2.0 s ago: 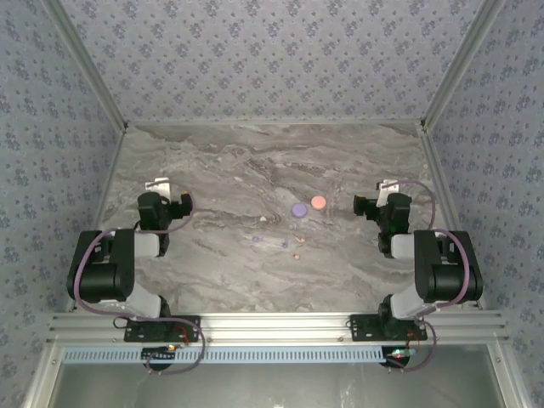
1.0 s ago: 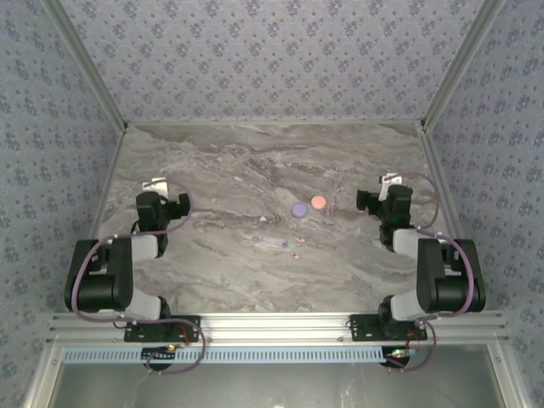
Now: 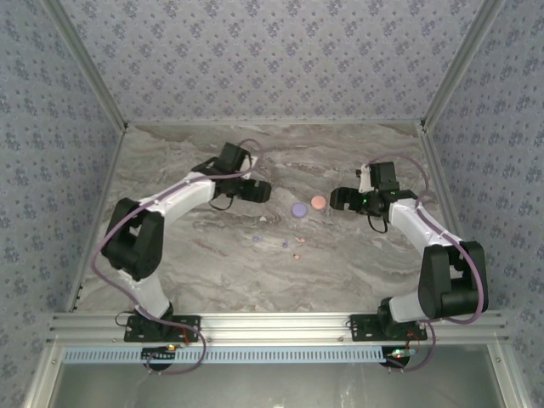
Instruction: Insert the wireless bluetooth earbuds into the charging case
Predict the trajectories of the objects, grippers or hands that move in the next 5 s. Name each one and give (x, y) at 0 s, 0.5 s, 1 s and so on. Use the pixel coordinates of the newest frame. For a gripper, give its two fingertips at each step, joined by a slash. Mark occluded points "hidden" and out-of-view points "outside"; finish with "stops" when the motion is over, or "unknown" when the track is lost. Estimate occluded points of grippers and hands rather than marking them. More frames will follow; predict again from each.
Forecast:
purple charging case: (299, 210) (299, 210) (299, 210) hidden hidden hidden (272, 212) stops
robot's left gripper: (243, 189)/(266, 194) (282, 199)/(303, 207) (290, 204)/(307, 211) (289, 206)/(302, 212) (271, 210)/(283, 217) (263, 207)/(280, 217) (249, 210)/(262, 211) (255, 220)/(261, 219) (259, 216)/(264, 215) stops
robot's right gripper: (334, 200)/(359, 205) (347, 205)/(372, 212) (349, 207)/(375, 214) (349, 207)/(375, 214) (341, 211)/(366, 217) (322, 210)/(347, 213) (296, 198)/(313, 198) (285, 203)/(289, 203) (280, 204)/(283, 203) (280, 207)/(284, 207) (282, 209)/(286, 209)

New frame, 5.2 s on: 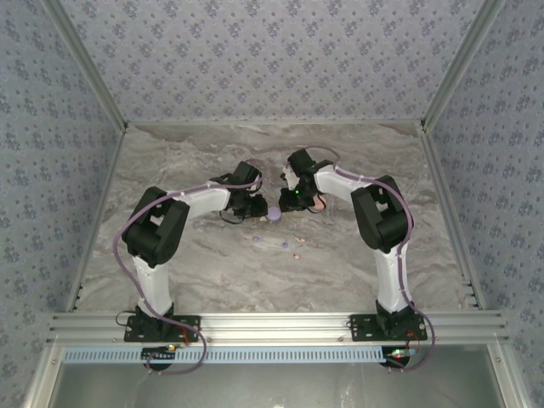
robot's left gripper: (257, 213)/(263, 212) (257, 213)/(263, 212) (257, 212)/(263, 211) (246, 211)/(255, 209) (255, 215)/(264, 211) (261, 215)/(270, 212) (265, 214)/(272, 211) (267, 214)/(274, 210) (267, 214)/(274, 210) (270, 213)/(274, 210) (266, 211)/(269, 209)

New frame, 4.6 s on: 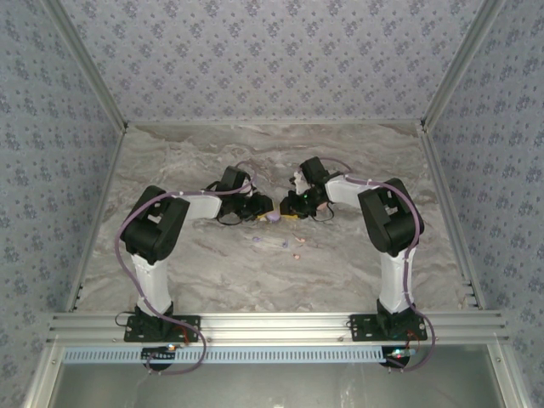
purple charging case: (274, 216) (270, 201) (270, 192) (272, 188) (274, 184) (275, 184) (277, 182) (278, 181) (277, 182) (279, 186) (280, 190)
robot's left gripper: (270, 212)/(274, 210) (263, 207)/(267, 205) (268, 182)/(270, 181) (269, 177)/(271, 178) (272, 180)/(274, 181) (273, 181)/(275, 181) (272, 181)/(276, 182) (275, 185)/(279, 186) (277, 186)/(279, 187) (276, 186)/(278, 187) (278, 191)/(281, 196)
robot's right gripper: (280, 214)/(286, 215) (292, 204)/(299, 207) (293, 186)/(301, 187) (283, 186)/(288, 185) (279, 184)/(282, 182) (278, 183)/(280, 183) (283, 180)/(284, 179) (283, 179)/(284, 179) (281, 181)/(283, 180) (285, 184)/(292, 181) (289, 194)/(300, 189)

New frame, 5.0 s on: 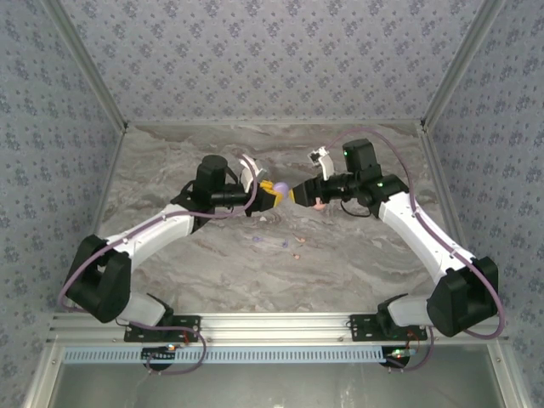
purple charging case: (280, 190) (282, 190) (284, 193) (286, 196) (276, 191) (266, 186) (264, 189) (262, 192) stops
purple earbud: (285, 245) (285, 245) (285, 245) (285, 245) (285, 245) (285, 245) hidden hidden hidden hidden (278, 229)
robot's left gripper: (278, 191)/(281, 196) (280, 191)/(282, 196) (282, 194)/(284, 198) (284, 200)/(285, 205) (271, 189)/(273, 193) (264, 189)/(266, 193) (261, 193)/(263, 197) (260, 195)/(262, 199) stops
robot's right gripper: (289, 194)/(300, 189) (288, 198)/(298, 192) (289, 197)/(300, 191) (293, 189)/(305, 184) (303, 188)/(318, 184) (285, 221)/(297, 219) (282, 242)/(290, 240) (283, 245)/(289, 243) (283, 248)/(288, 247) (278, 233)/(282, 232) (279, 224)/(285, 223)

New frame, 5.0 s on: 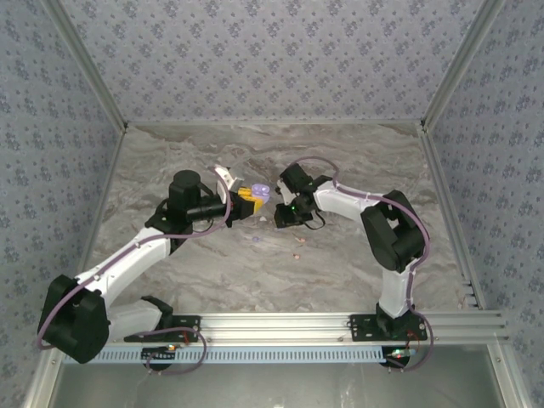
robot's right gripper: (279, 224)/(285, 223) (280, 220)/(283, 220) (281, 226)/(284, 226) (279, 232)/(283, 231) (277, 230)/(282, 228) (270, 231)/(278, 228) (271, 233)/(279, 230) (274, 232)/(279, 230) (281, 226)/(286, 225) (293, 217)/(297, 218) (298, 206)/(301, 207)

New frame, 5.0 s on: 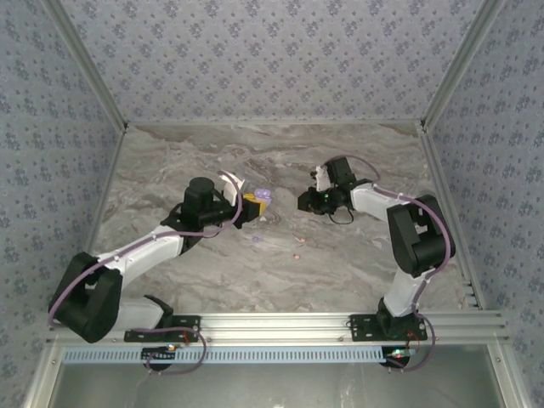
purple charging case: (263, 197) (266, 193) (269, 190) (273, 188) (276, 187) (277, 185) (278, 184) (277, 183) (278, 184) (277, 183) (274, 182)
purple earbud: hidden hidden (294, 182) (288, 180) (283, 178) (281, 179) (280, 180) stops
robot's left gripper: (260, 201)/(263, 203) (263, 198)/(266, 200) (269, 194)/(272, 196) (273, 192)/(276, 194) (276, 191)/(278, 193) (277, 191)/(279, 193) (278, 188)/(281, 190) stops
robot's right gripper: (297, 206)/(301, 208) (298, 187)/(301, 188) (294, 173)/(296, 174) (284, 172)/(286, 172) (282, 172)/(285, 172) (281, 173)/(283, 173) (280, 173)/(282, 173) (280, 173)/(282, 173) (279, 174)/(282, 174) stops

